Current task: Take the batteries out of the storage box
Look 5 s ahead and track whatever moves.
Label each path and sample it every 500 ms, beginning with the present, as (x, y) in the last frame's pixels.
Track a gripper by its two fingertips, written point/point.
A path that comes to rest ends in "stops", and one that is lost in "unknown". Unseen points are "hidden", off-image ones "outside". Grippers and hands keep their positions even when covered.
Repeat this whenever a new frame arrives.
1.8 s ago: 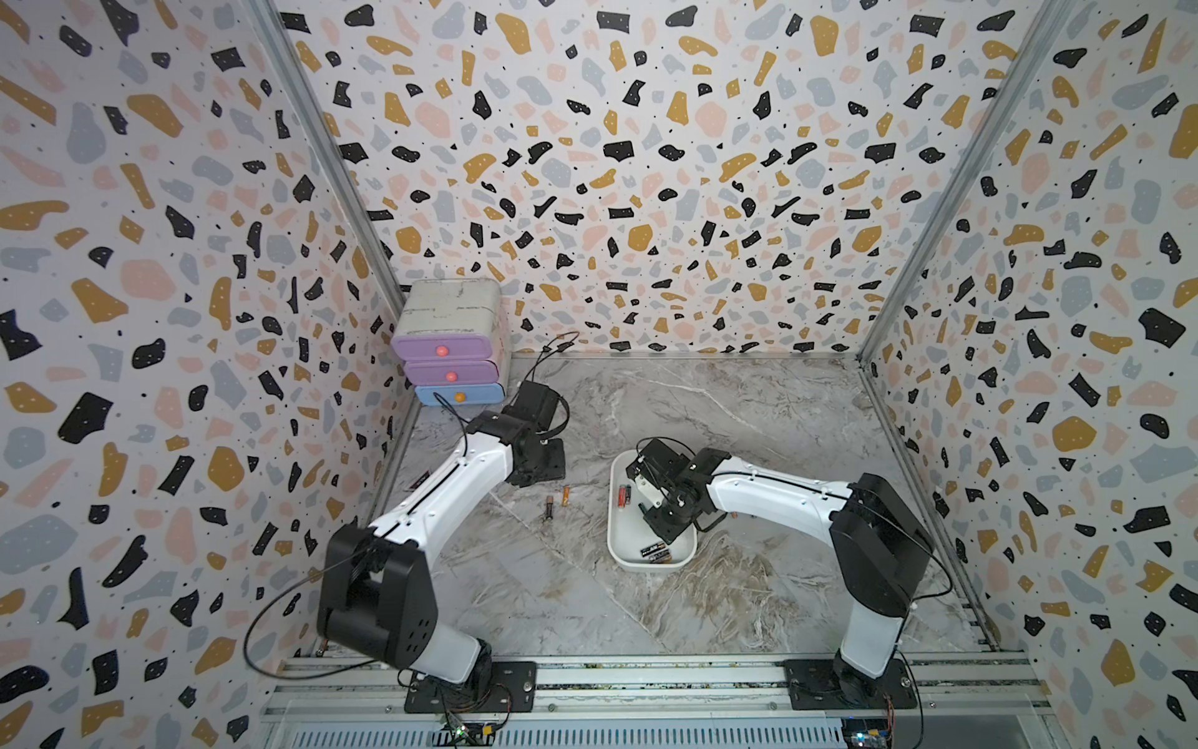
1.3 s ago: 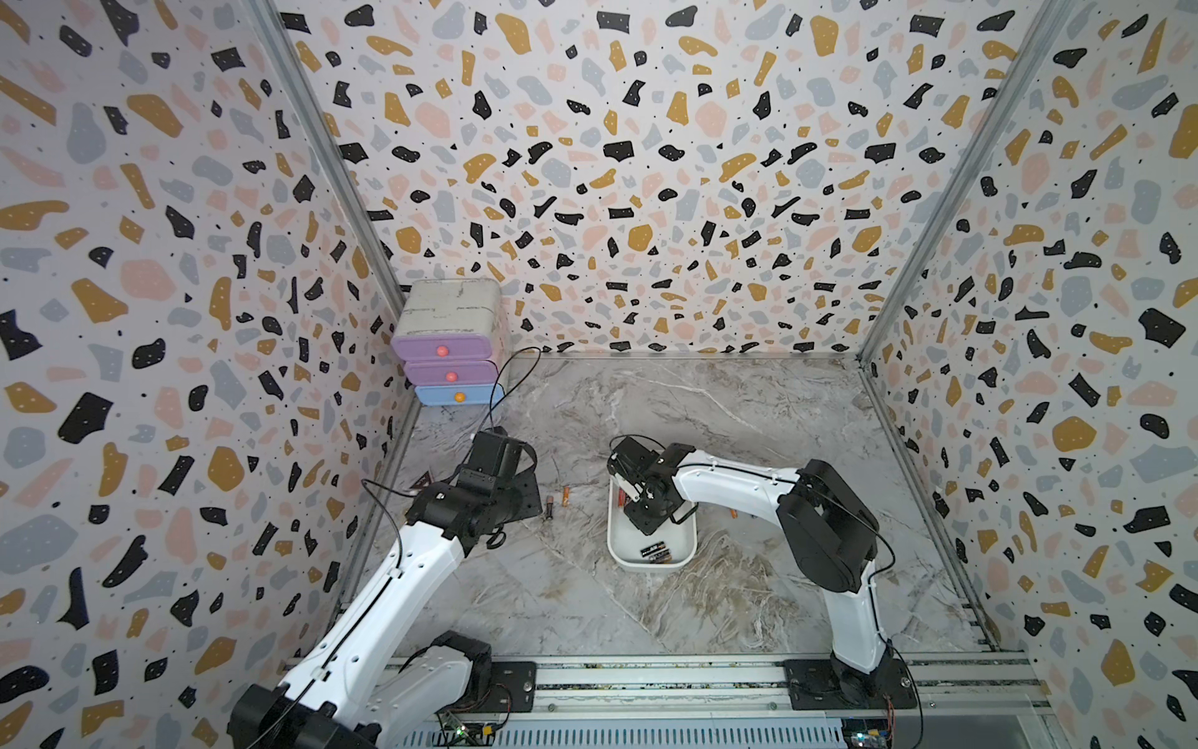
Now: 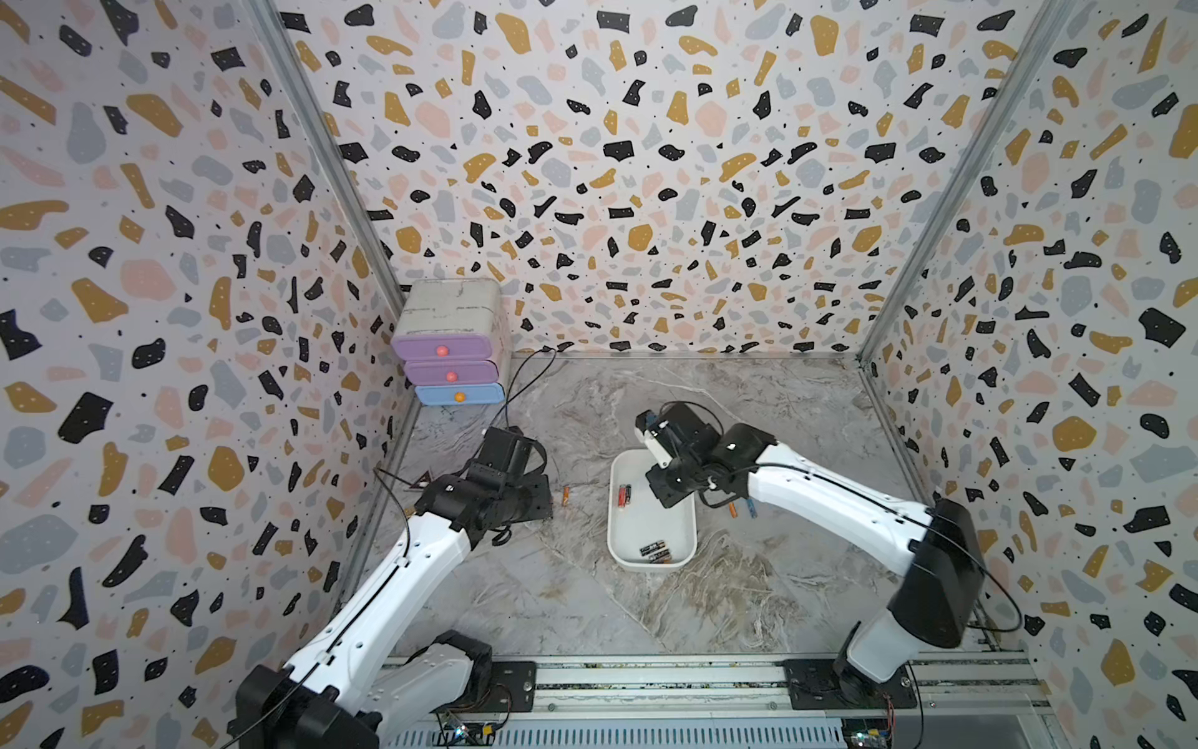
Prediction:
robot's left gripper: (524, 501)/(552, 497) (605, 497)/(632, 502) (605, 502)/(631, 507) (611, 494)/(637, 498) (615, 501)/(640, 505) (625, 496)/(646, 500) (629, 490)/(649, 495) (641, 491)/(649, 492) (644, 493)/(648, 494) (646, 492)/(649, 493) (619, 451)/(623, 451)
robot's right gripper: (658, 482)/(663, 480) (762, 503)/(767, 502) (766, 499)/(770, 498) (766, 500)/(771, 499) (764, 492)/(780, 490) (783, 463)/(807, 460) (784, 462)/(808, 460) (787, 458)/(812, 456) stops

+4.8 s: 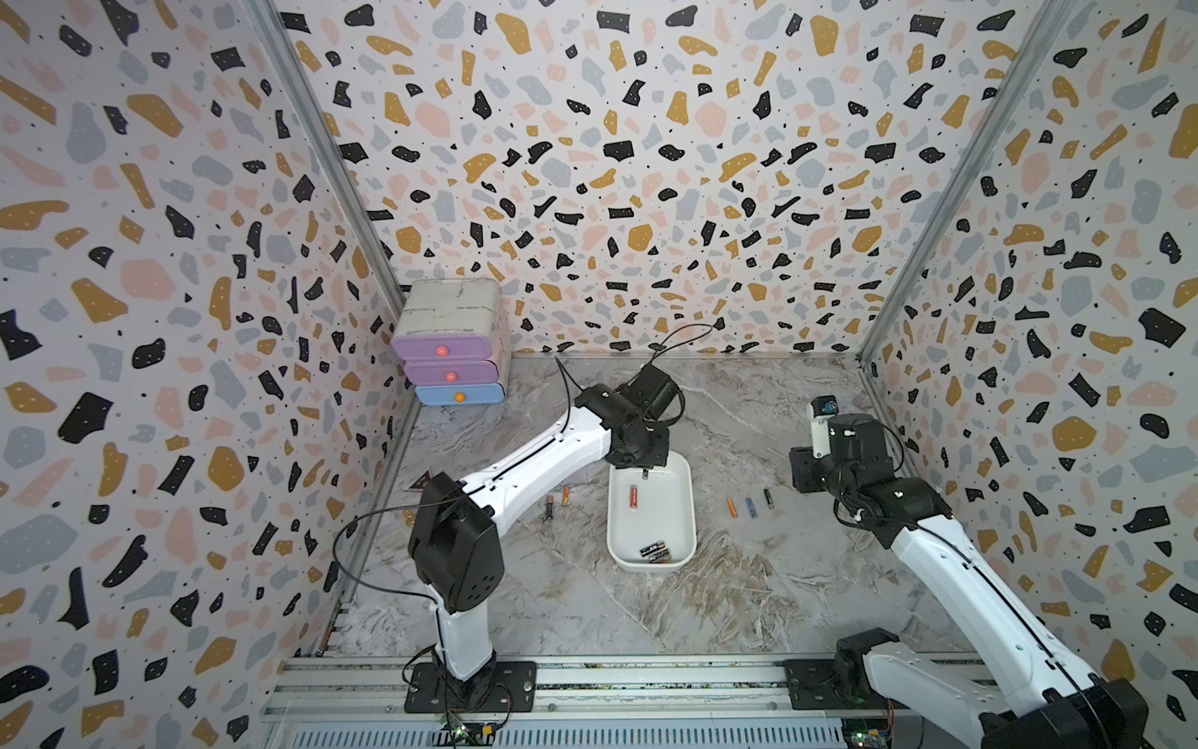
dark grey battery: (644, 472) (571, 483) (575, 488) (578, 493) stops
robot's left gripper: (646, 458)/(650, 458) (573, 473)/(576, 473) (582, 491)/(586, 491) (578, 490)/(592, 491) (582, 449)/(604, 449) (640, 467)/(663, 470) (630, 472)/(650, 474) (630, 484)/(647, 486) (629, 493)/(644, 495) (636, 497)/(642, 498) (643, 459)/(650, 460)
robot's right gripper: (791, 456)/(820, 453) (791, 457)/(820, 454) (791, 457)/(820, 455) (791, 457)/(820, 455) (787, 460)/(816, 457) (769, 486)/(801, 480) (729, 513)/(757, 496) (719, 513)/(741, 492) (718, 514)/(739, 492) (721, 511)/(744, 491) (730, 508)/(758, 491)

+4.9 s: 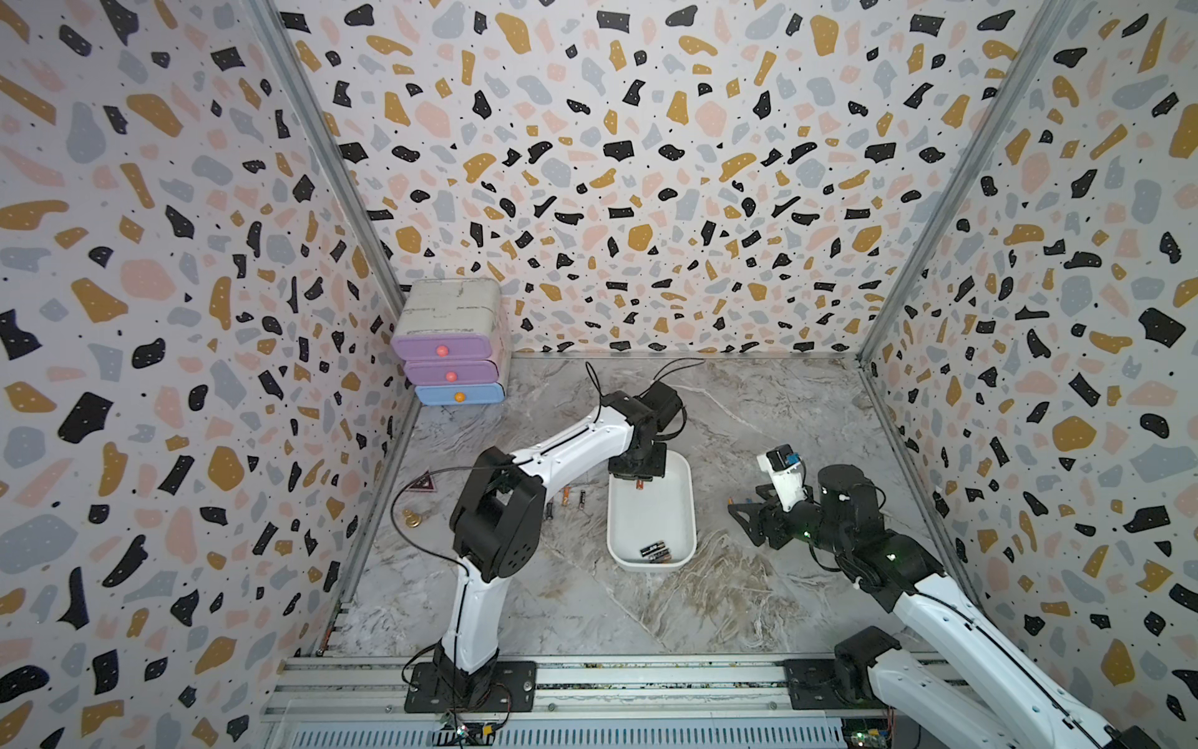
red battery: (638, 481) (576, 494) (553, 524) (550, 539) (541, 539) (531, 539) stops
robot's left gripper: (640, 476)/(646, 477) (596, 467)/(603, 467) (546, 528)/(552, 527) (549, 537)/(555, 537) (536, 523)/(557, 523) (531, 519)/(553, 519) (528, 518)/(550, 517) (527, 519)/(550, 519) stops
robot's right gripper: (728, 509)/(756, 491) (725, 510)/(750, 494) (680, 530)/(703, 513) (657, 537)/(681, 523) (644, 558)/(667, 545) (644, 549)/(654, 543) (644, 535)/(650, 532) (648, 519)/(654, 516) (654, 535)/(658, 531) (642, 522)/(654, 514) (631, 513)/(643, 505)

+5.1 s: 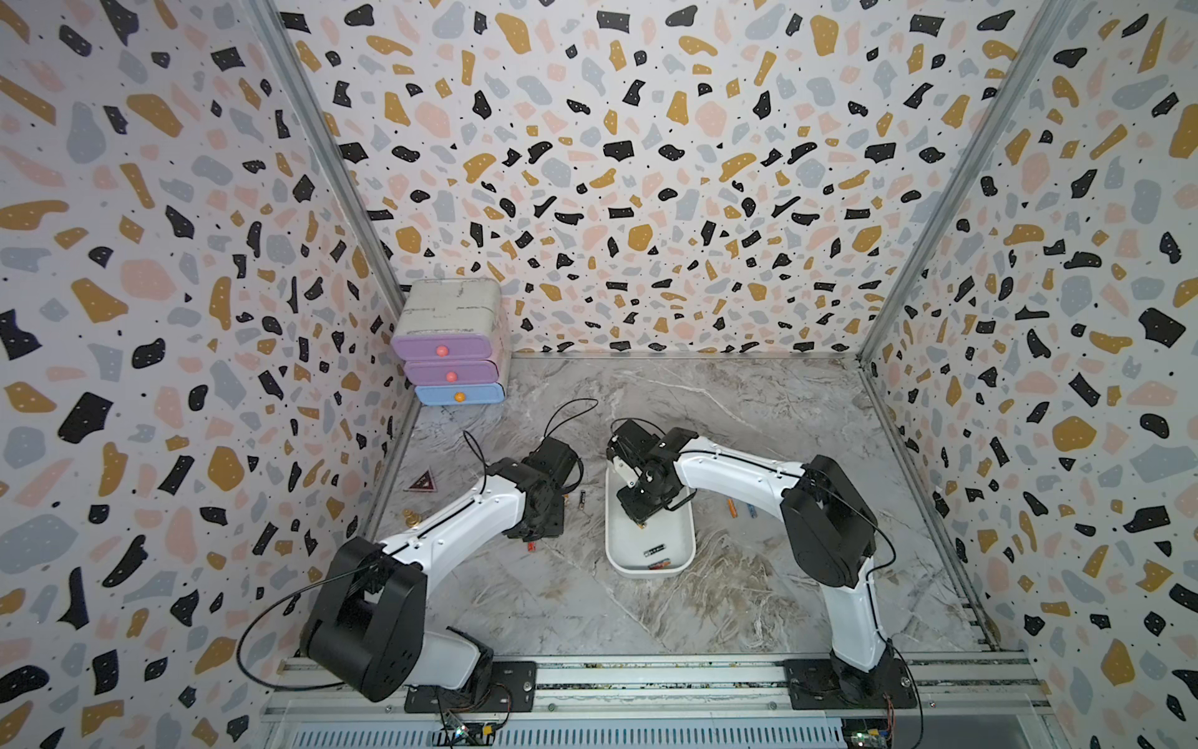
robot's left gripper: (524, 527)/(547, 527) (526, 525)/(552, 523) (526, 518)/(553, 516) (557, 490)/(586, 492) (555, 499)/(584, 501) (553, 500)/(582, 502) (550, 504)/(580, 506) (539, 506)/(568, 503) (536, 512)/(564, 508) (535, 511)/(563, 507) (578, 519)/(598, 519)
robot's right gripper: (629, 518)/(641, 509) (631, 523)/(637, 519) (635, 515)/(641, 511) (706, 484)/(712, 482) (712, 511)/(718, 509) (708, 513)/(716, 511) (707, 505)/(730, 497) (706, 484)/(733, 472) (655, 573)/(676, 554) (634, 564)/(655, 546) (658, 517)/(680, 503)

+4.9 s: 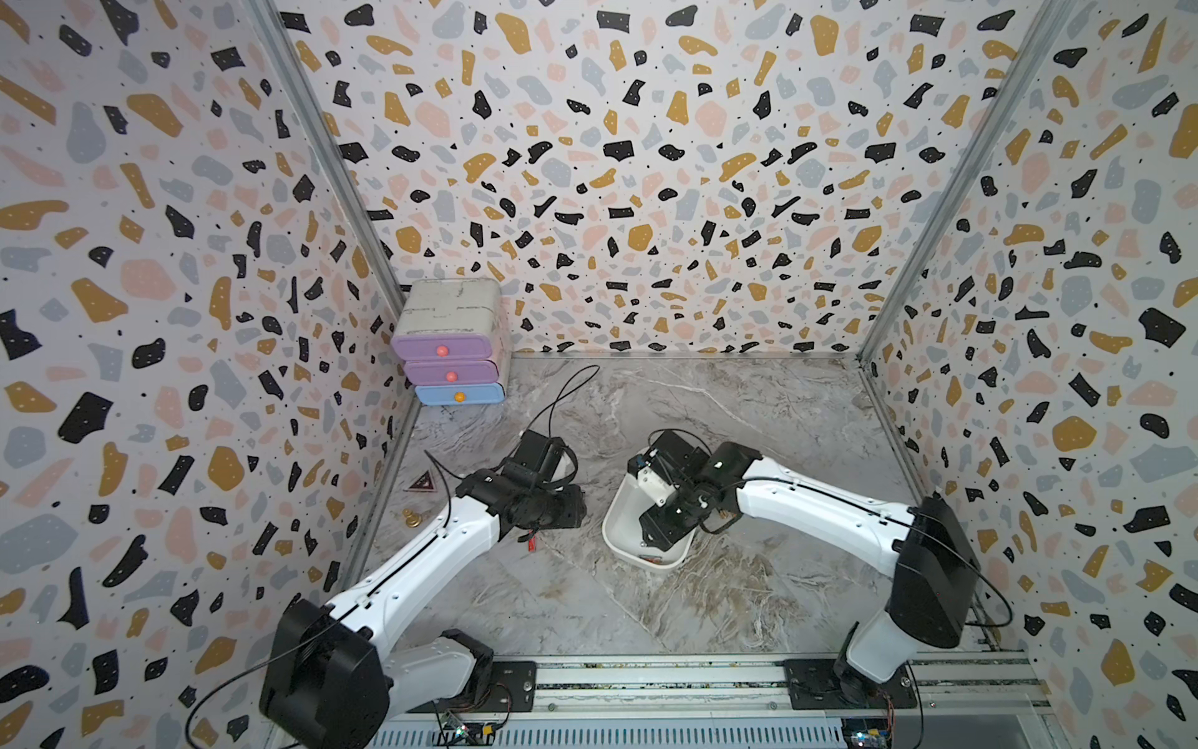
small black battery: hidden (651, 543) (648, 539) (638, 539) (649, 528) hidden (633, 468) (633, 468) hidden hidden hidden
orange and black battery: hidden (650, 556) (644, 545) (640, 547) (651, 533) (643, 492) (636, 479) (635, 477) hidden hidden hidden
robot's left gripper: (567, 514)/(587, 512) (602, 511)/(619, 515) (607, 512)/(610, 513) (592, 515)/(595, 515) (594, 529)/(597, 529) (593, 538)/(596, 538) (593, 530)/(596, 530) (595, 536)/(605, 536) (582, 517)/(609, 515) (523, 497)/(559, 488) (527, 507)/(563, 502)
robot's right gripper: (646, 540)/(667, 524) (683, 519)/(706, 508) (682, 522)/(705, 510) (685, 526)/(709, 514) (685, 526)/(708, 514) (685, 527)/(708, 515) (685, 526)/(707, 513) (683, 523)/(707, 511) (684, 520)/(708, 507) (623, 479)/(644, 465) (626, 479)/(647, 468)

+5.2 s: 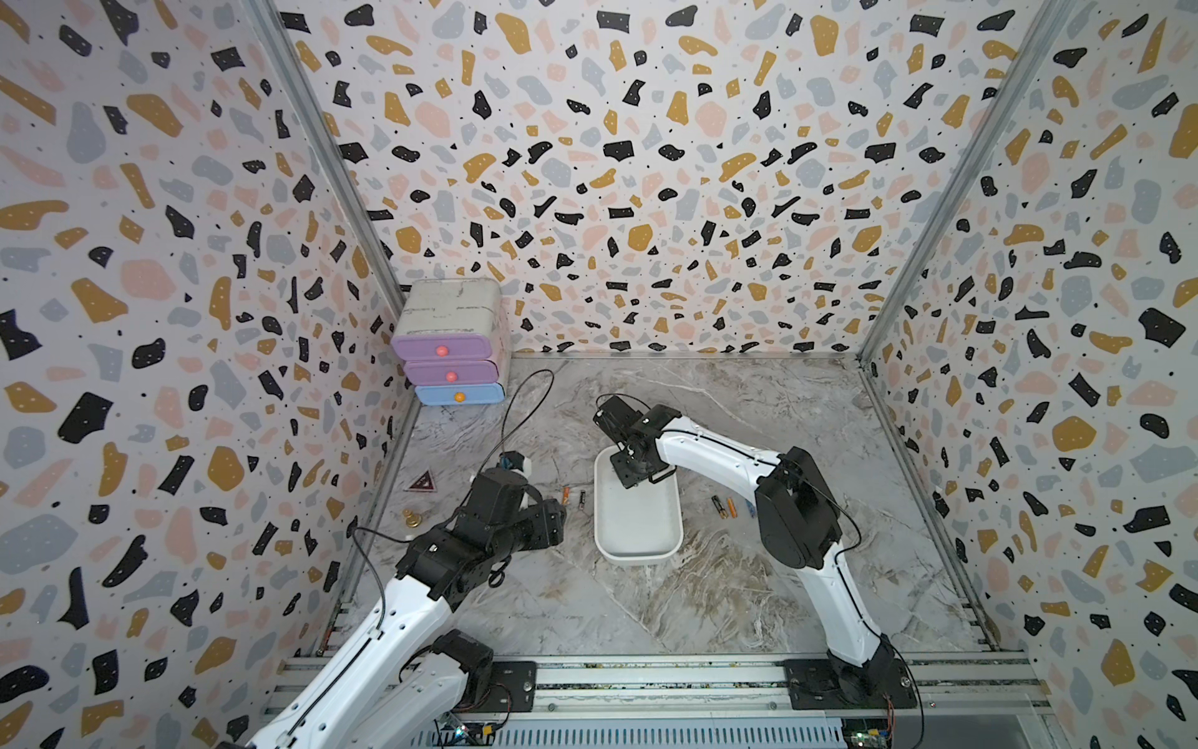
robot's left gripper: (529, 516)/(565, 512) (528, 520)/(566, 515) (536, 521)/(573, 518) (534, 521)/(572, 516) (532, 521)/(571, 516) (537, 518)/(576, 512) (537, 518)/(576, 512) (537, 518)/(576, 512) (533, 518)/(573, 510) (556, 520)/(585, 512) (562, 525)/(590, 518)
robot's right gripper: (627, 476)/(648, 465) (627, 476)/(649, 467) (629, 477)/(647, 470) (635, 474)/(639, 473) (638, 471)/(642, 469) (715, 498)/(720, 498) (697, 510)/(702, 509) (691, 504)/(707, 502) (662, 462)/(683, 446) (636, 498)/(643, 474) (628, 488)/(633, 465)

